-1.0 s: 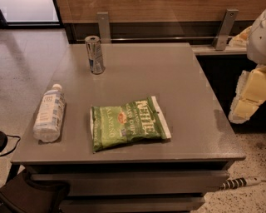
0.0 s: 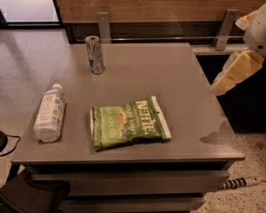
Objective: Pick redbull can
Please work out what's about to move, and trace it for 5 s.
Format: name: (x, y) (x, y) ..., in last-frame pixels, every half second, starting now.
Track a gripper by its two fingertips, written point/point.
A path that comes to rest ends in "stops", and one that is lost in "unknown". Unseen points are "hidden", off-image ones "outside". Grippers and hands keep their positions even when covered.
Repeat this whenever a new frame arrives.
robot gripper: (213, 91)/(237, 23) (180, 68)/(219, 19) (143, 42)/(189, 7) (135, 43)/(178, 11) (126, 44)/(166, 14) (115, 47)/(152, 19) (99, 52)/(131, 27) (88, 58)/(117, 34) (79, 60)/(99, 41) (82, 54)/(89, 45) (81, 54)/(86, 47)

